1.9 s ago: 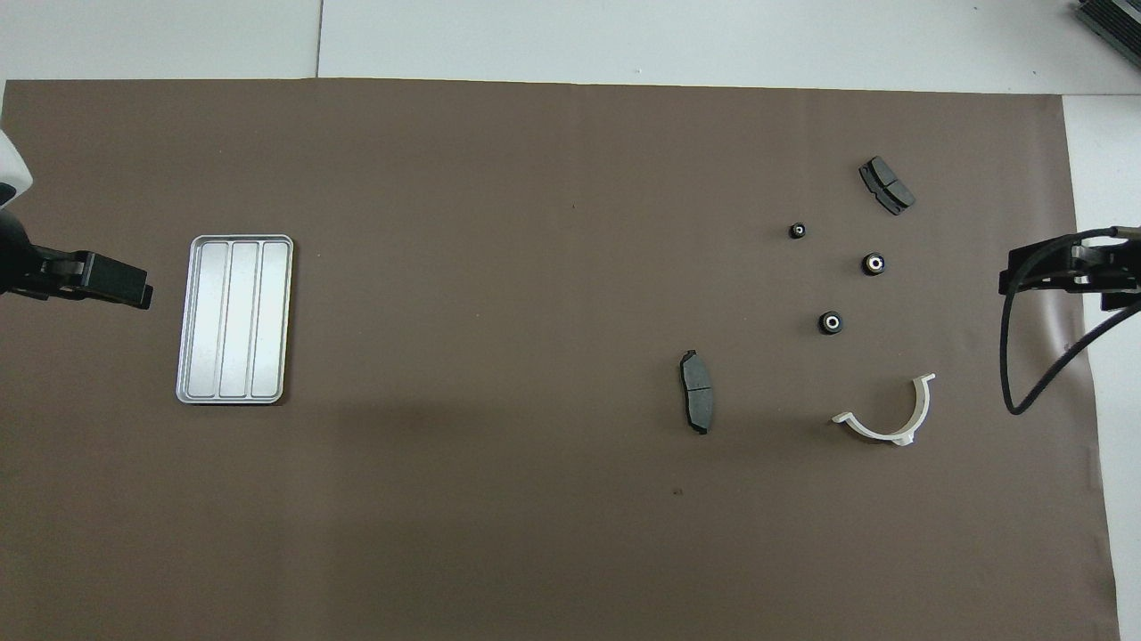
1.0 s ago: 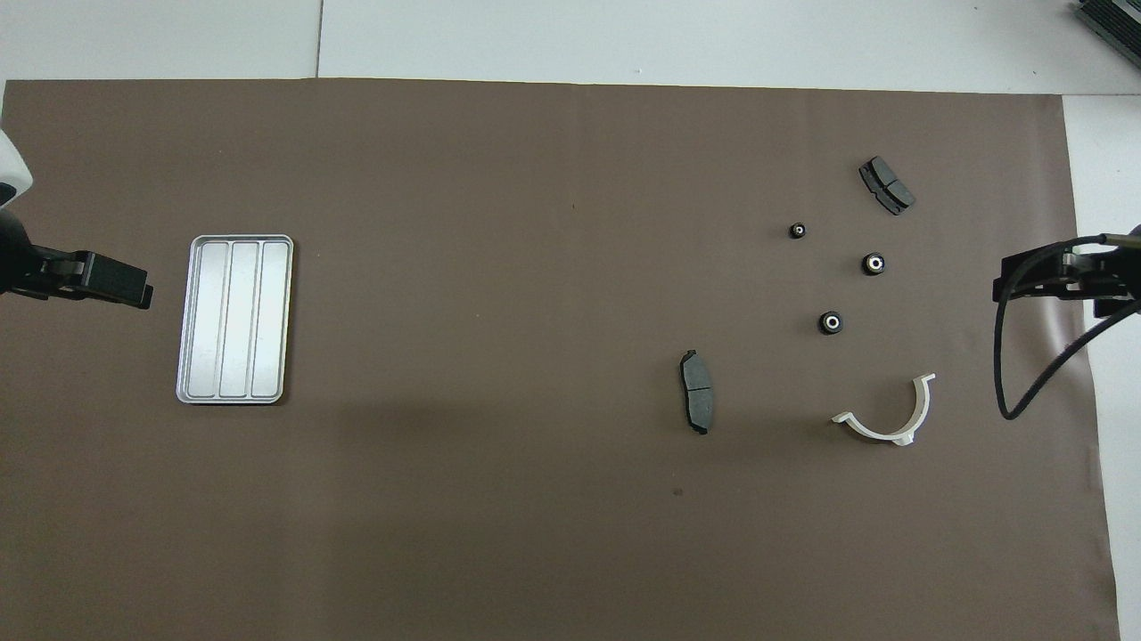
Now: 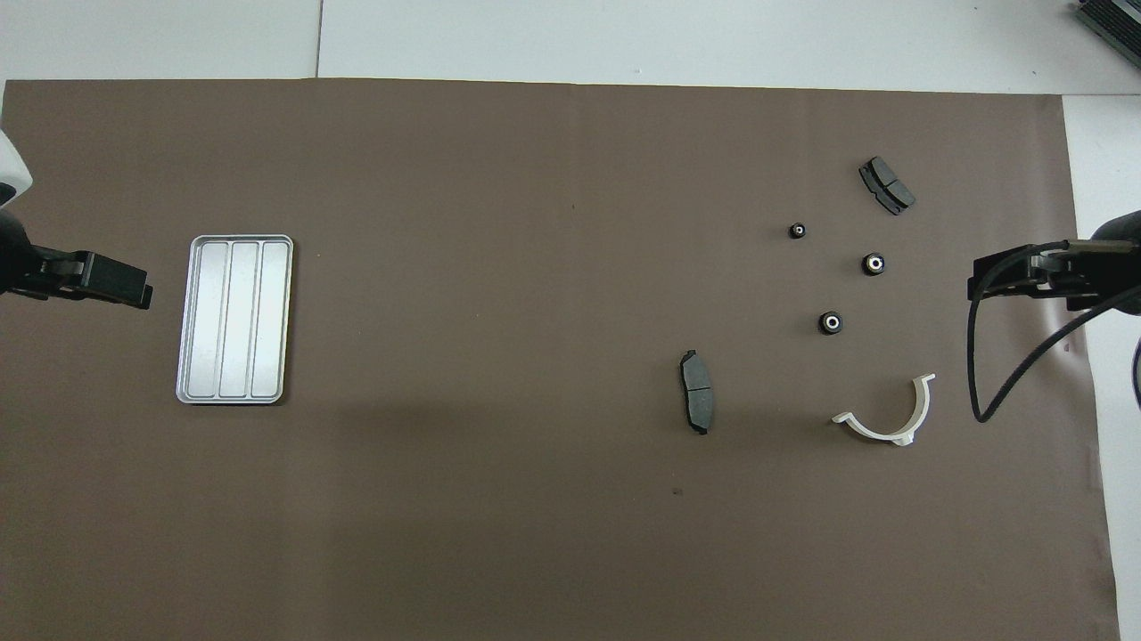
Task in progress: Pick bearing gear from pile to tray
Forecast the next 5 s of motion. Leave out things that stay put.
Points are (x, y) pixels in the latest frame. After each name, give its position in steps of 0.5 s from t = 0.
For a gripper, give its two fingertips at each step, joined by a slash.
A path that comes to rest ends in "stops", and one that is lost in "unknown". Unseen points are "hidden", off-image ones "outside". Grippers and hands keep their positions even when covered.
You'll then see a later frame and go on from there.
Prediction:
robot's right gripper: (1070, 298)/(976, 289) (1068, 301)/(975, 291) (1067, 302)/(974, 292) (1055, 299)/(965, 289) (1020, 286)/(939, 276) (951, 278)/(882, 273) (926, 264)/(864, 264) (909, 261)/(849, 260) (898, 261)/(853, 261) (887, 257)/(865, 257) (890, 254)/(868, 254)

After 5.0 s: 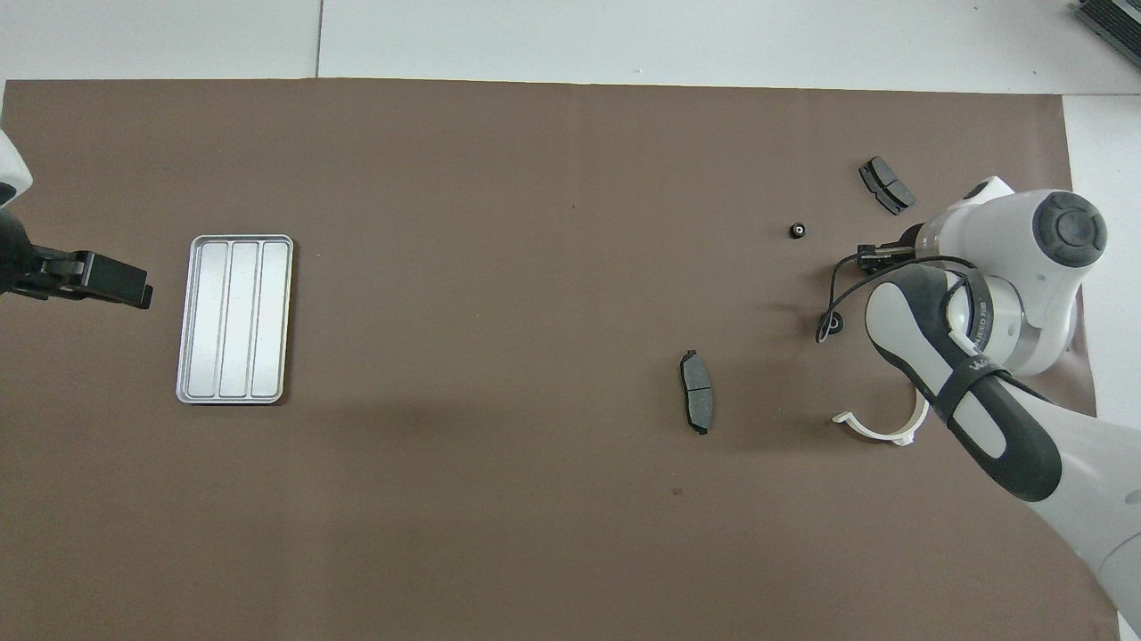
black bearing gear: (874, 264) (734, 272) (647, 278) hidden hidden (530, 329) (530, 329) (530, 329) (530, 329) hidden hidden
robot's left gripper: (138, 295)/(43, 288) (138, 295)/(43, 288) (138, 295)/(43, 288) (138, 295)/(43, 288) (139, 299)/(43, 291) (172, 289)/(78, 277) (373, 296)/(293, 283) (494, 315)/(424, 305) (544, 319)/(482, 310) (558, 323)/(498, 314) (550, 329)/(503, 324)
robot's right gripper: (891, 253)/(868, 254) (784, 245)/(759, 242) (600, 296)/(576, 291) (543, 321)/(521, 318) (548, 321)/(511, 316) (663, 245)/(597, 233) (824, 233)/(758, 245) (862, 296)/(807, 319) (861, 317)/(809, 342) (853, 325)/(822, 340) (843, 328)/(828, 335)

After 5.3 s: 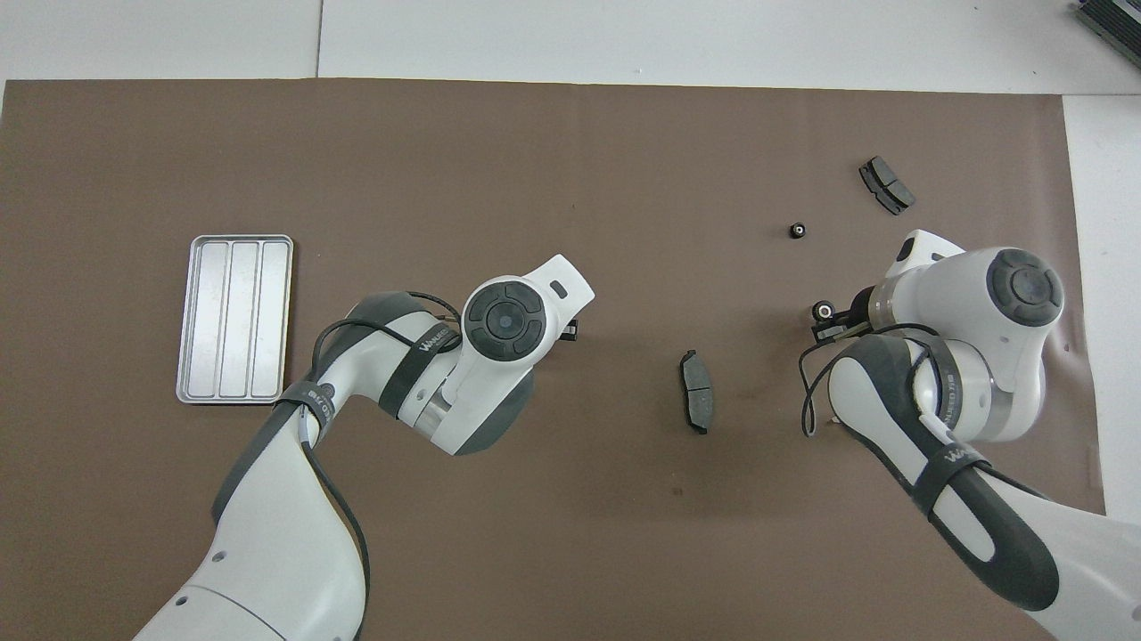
black bearing gear: (822, 310) (829, 287) hidden hidden hidden hidden (526, 322) (526, 322) (526, 322) hidden hidden
robot's left gripper: (541, 325)/(512, 323) (508, 302)/(485, 303) (336, 264)/(310, 265) (249, 257)/(224, 258) (249, 285)/(225, 286) (260, 300)/(232, 301) (284, 275)/(227, 275) (393, 276)/(337, 275) (509, 289)/(458, 291) (536, 296)/(490, 297) (545, 315)/(501, 315)
robot's right gripper: (836, 321)/(821, 327) (839, 286)/(822, 287) (729, 281)/(710, 279) (570, 311)/(553, 307) (532, 336)/(516, 333) (596, 284)/(536, 273) (759, 218)/(689, 216) (854, 215)/(785, 217) (824, 223)/(766, 224) (813, 229)/(780, 231) (816, 228)/(784, 230)

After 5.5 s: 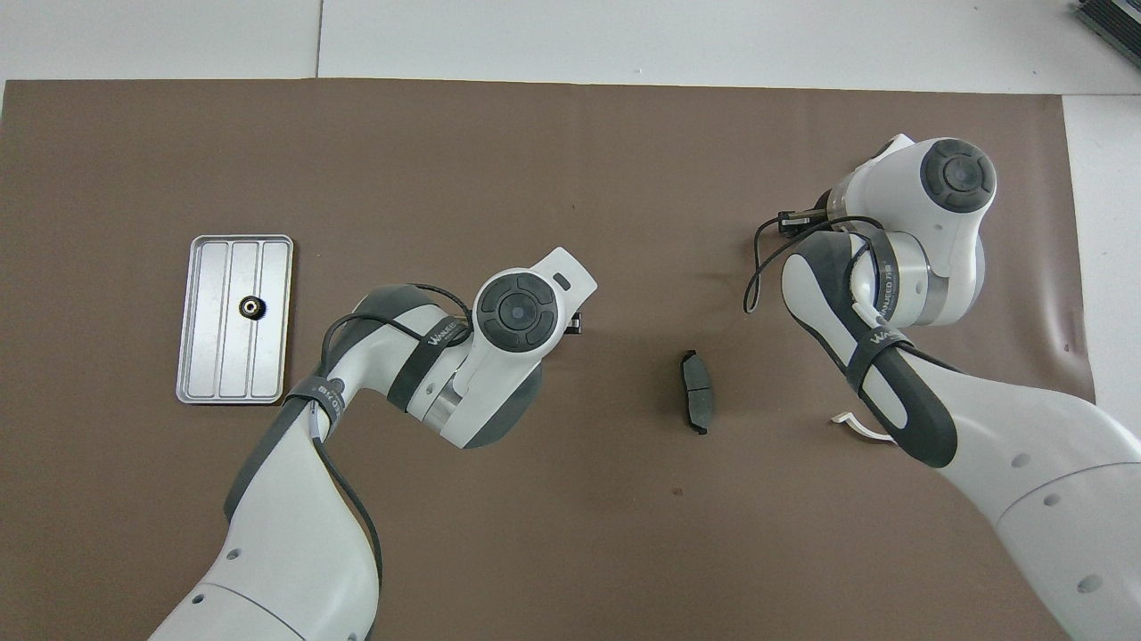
black bearing gear: hidden hidden hidden hidden (203, 322) (214, 336) (220, 340) (221, 340) (221, 340) hidden (221, 340)
small black bearing gear: (797, 230) (797, 230) hidden hidden hidden hidden hidden hidden (535, 324) stops
robot's left gripper: (546, 321)/(506, 320) (526, 311)/(503, 312) (419, 290)/(395, 291) (299, 292)/(273, 294) (215, 314)/(190, 316) (222, 332)/(198, 333) (220, 338)/(196, 340) (240, 329)/(177, 332) (314, 308)/(246, 308) (445, 306)/(376, 308) (537, 291)/(480, 293)
robot's right gripper: (814, 228)/(790, 229) (809, 226)/(794, 227) (808, 220)/(791, 219) (687, 264)/(669, 261) (582, 296)/(565, 292) (543, 319)/(527, 314) (563, 326)/(524, 315) (672, 253)/(607, 238) (860, 225)/(786, 213) (1069, 262)/(975, 250) (1076, 302)/(980, 289)

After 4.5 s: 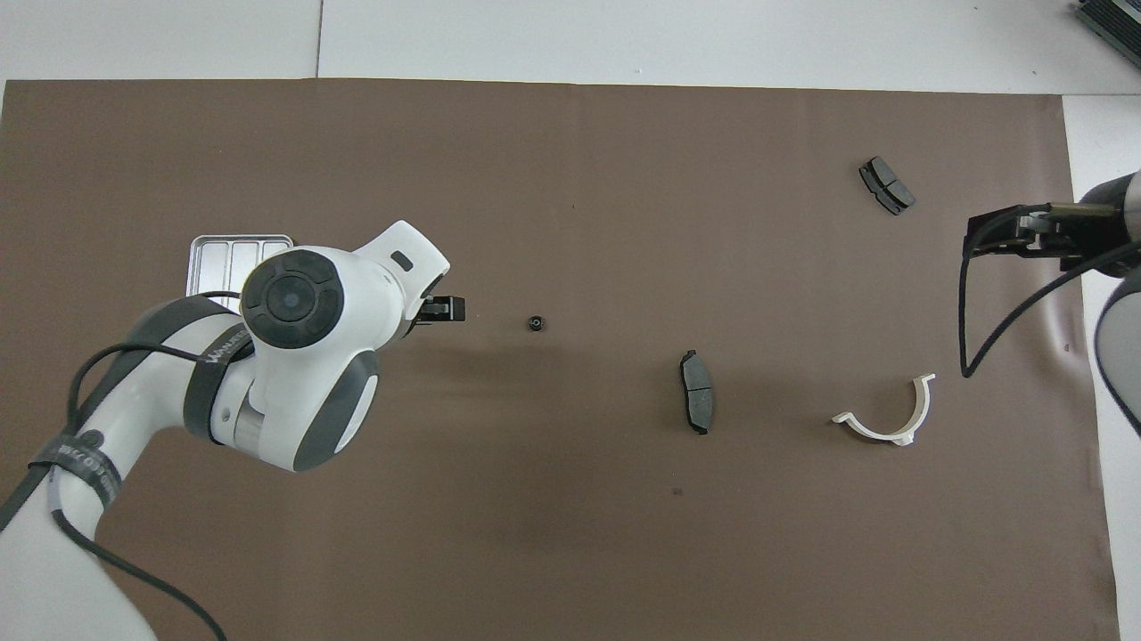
small black bearing gear: (535, 324) (535, 324) hidden hidden hidden hidden hidden hidden (248, 353) stops
robot's left gripper: (438, 307)/(369, 308) (534, 290)/(476, 292) (555, 308)/(503, 307) (549, 316)/(505, 316) (536, 317)/(520, 316) (481, 305)/(465, 305) (339, 302)/(322, 302) (259, 319)/(241, 319) (251, 346)/(234, 347) (259, 333)/(203, 334) (208, 288)/(126, 283)
robot's right gripper: (1062, 258)/(970, 246) (1078, 302)/(983, 289) (1073, 304)/(979, 289) (1072, 304)/(978, 290) (1074, 315)/(979, 300) stops

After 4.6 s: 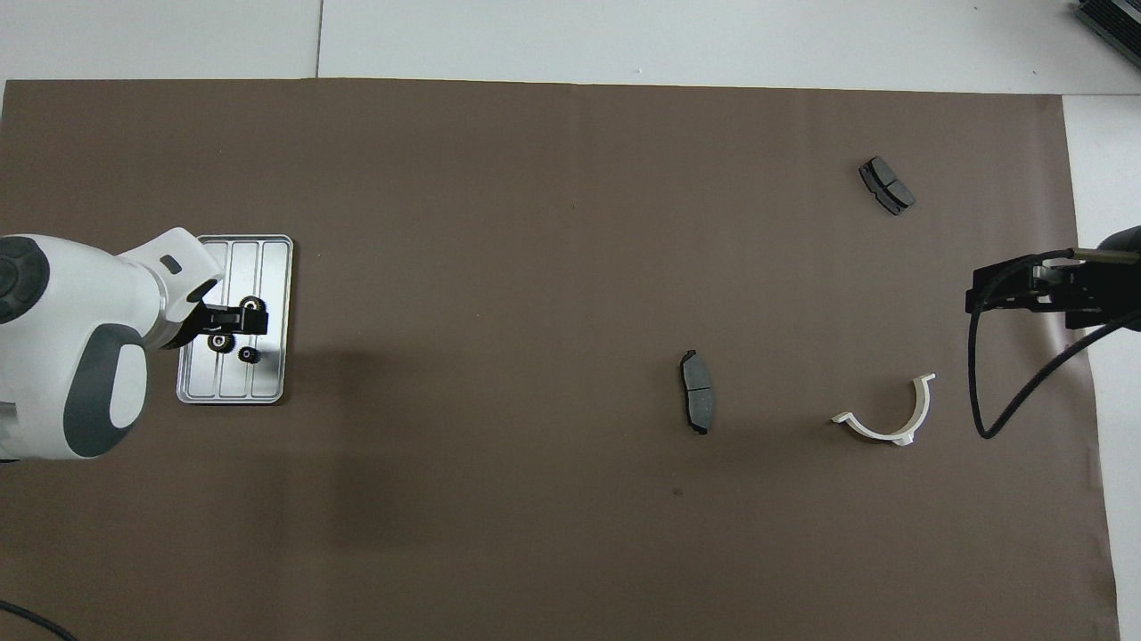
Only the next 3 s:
robot's left gripper: (253, 322)/(184, 321) (188, 278)/(101, 274) (70, 273)/outside (77, 276)/outside (105, 291)/(9, 279) (117, 289)/(21, 283) (109, 291)/(11, 283)

